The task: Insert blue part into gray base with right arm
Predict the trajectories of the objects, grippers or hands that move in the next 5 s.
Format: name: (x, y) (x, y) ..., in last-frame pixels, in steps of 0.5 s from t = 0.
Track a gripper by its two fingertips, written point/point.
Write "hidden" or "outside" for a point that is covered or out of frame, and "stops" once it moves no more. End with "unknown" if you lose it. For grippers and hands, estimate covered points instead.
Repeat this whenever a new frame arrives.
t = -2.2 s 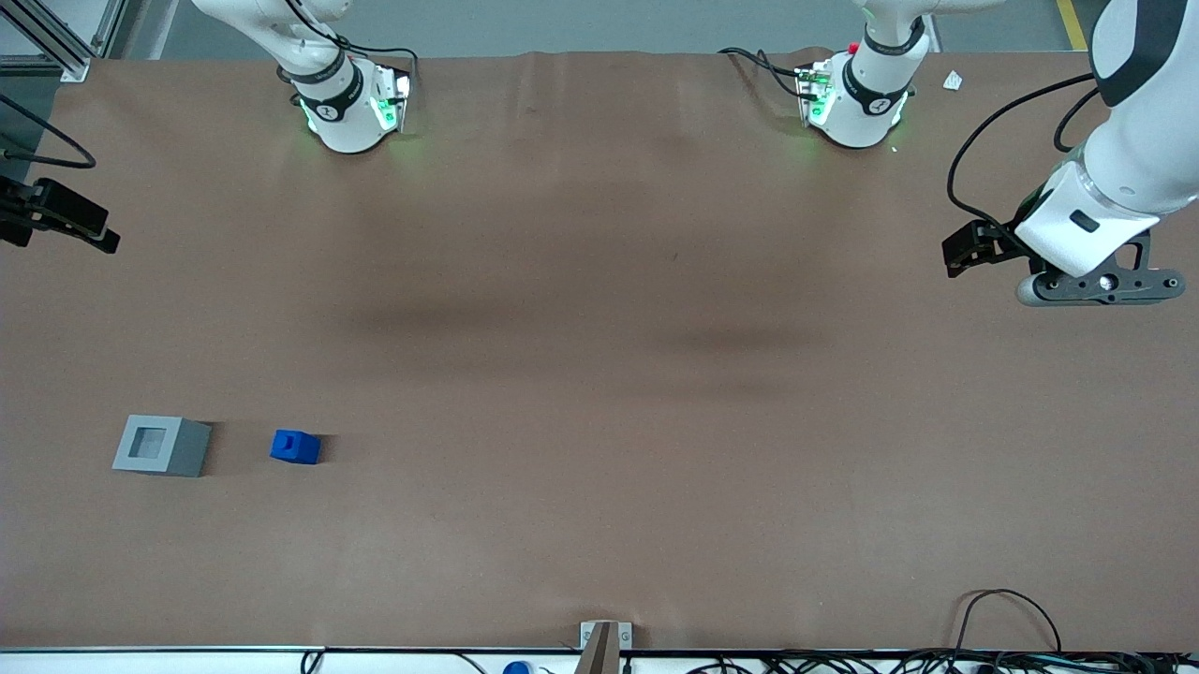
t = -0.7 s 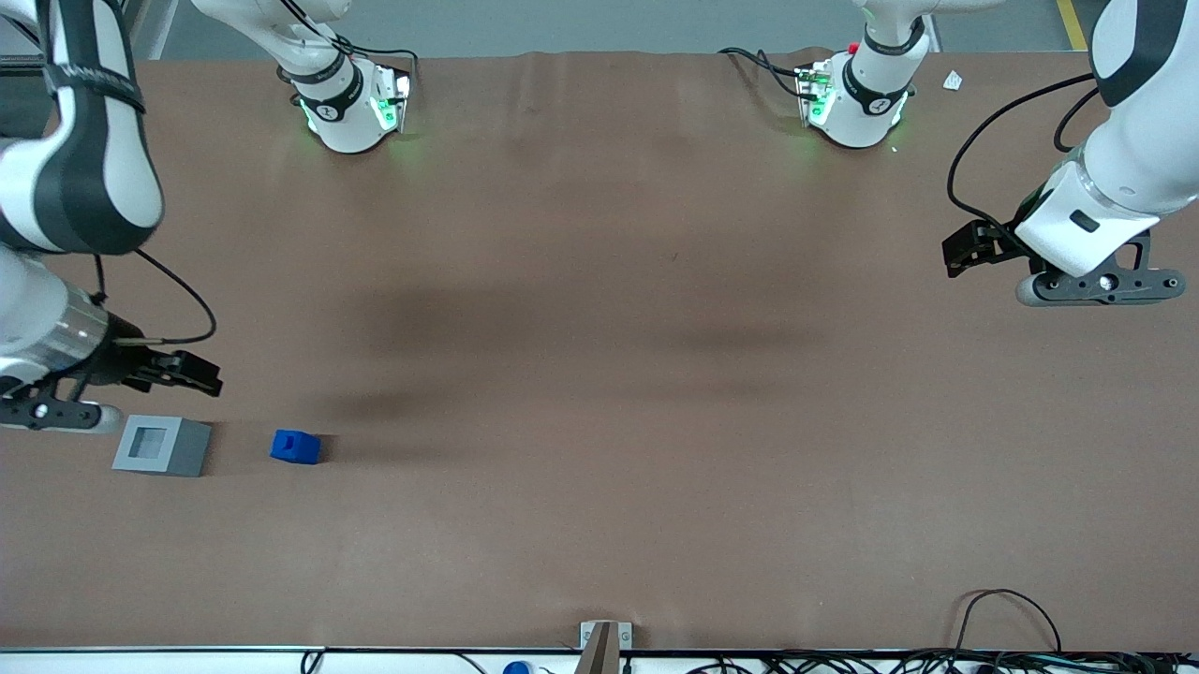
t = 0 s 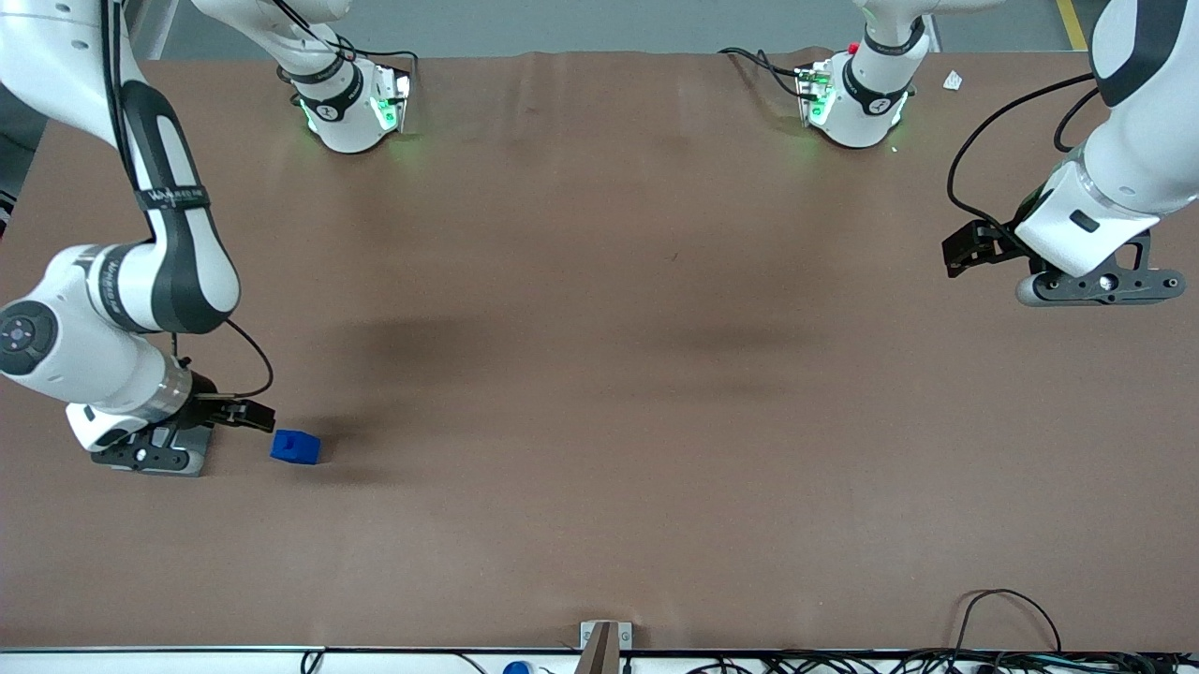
blue part: (294, 447) (294, 447) (294, 447) (294, 447) (294, 447) (292, 447) (289, 446) (245, 439) (179, 426) (145, 425) (136, 431)
gripper: (215, 421)/(269, 426) (241, 440)/(291, 447) (260, 446)/(307, 454) (270, 444)/(314, 452) (276, 441)/(316, 449) (281, 443)/(315, 448) (280, 443)/(306, 447) (222, 432)/(251, 437) (145, 419)/(174, 422) (126, 423)/(156, 424) (123, 429)/(152, 430)

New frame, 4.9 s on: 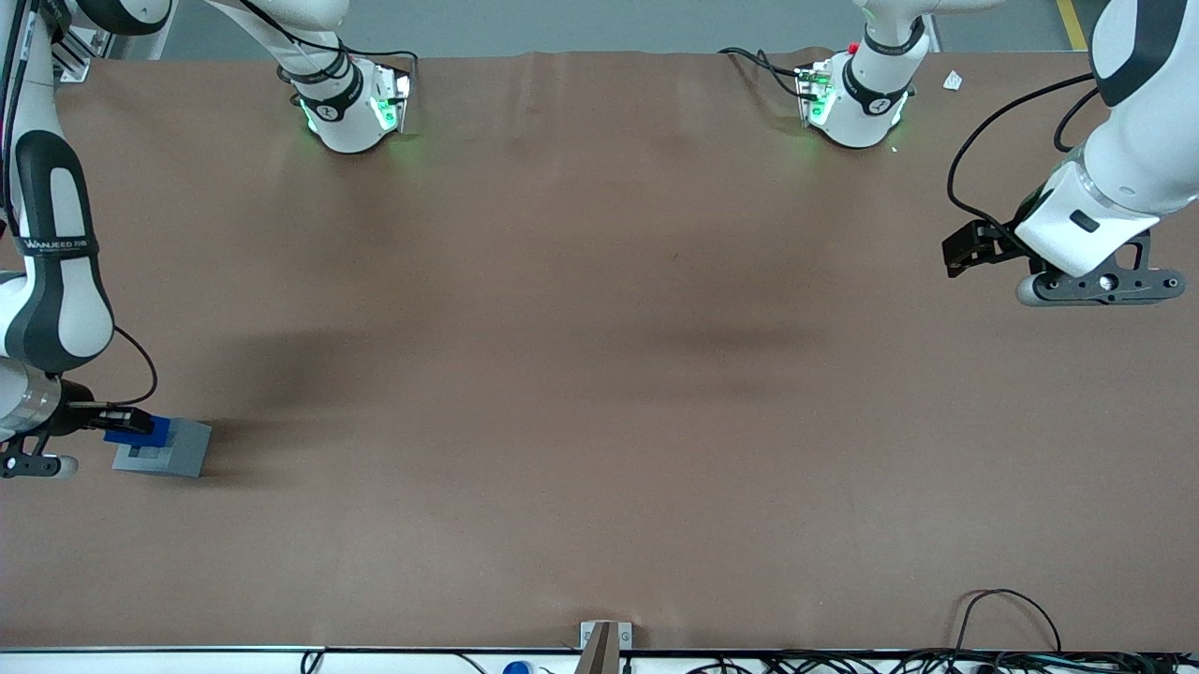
gripper: (122, 427)/(152, 429) (123, 431)/(152, 432) (118, 433)/(147, 434) (117, 434)/(146, 435) (116, 436)/(145, 438) (127, 439)/(155, 440) (125, 439)/(163, 442) (113, 439)/(163, 443) (79, 411)/(132, 414) (12, 329)/(73, 329) (16, 234)/(87, 232)

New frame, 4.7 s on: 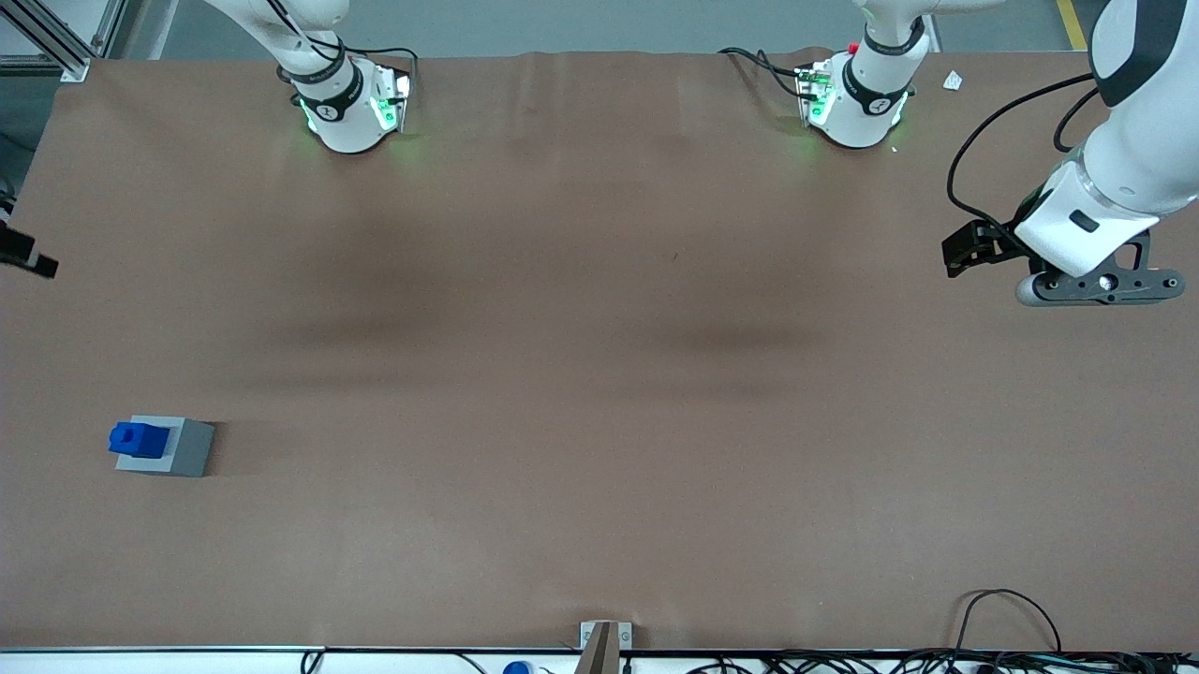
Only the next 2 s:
gripper: outside/(57, 271) (41, 215)/(118, 212) (52, 200)/(132, 197) (53, 204)/(134, 200) (14, 202)/(98, 204)

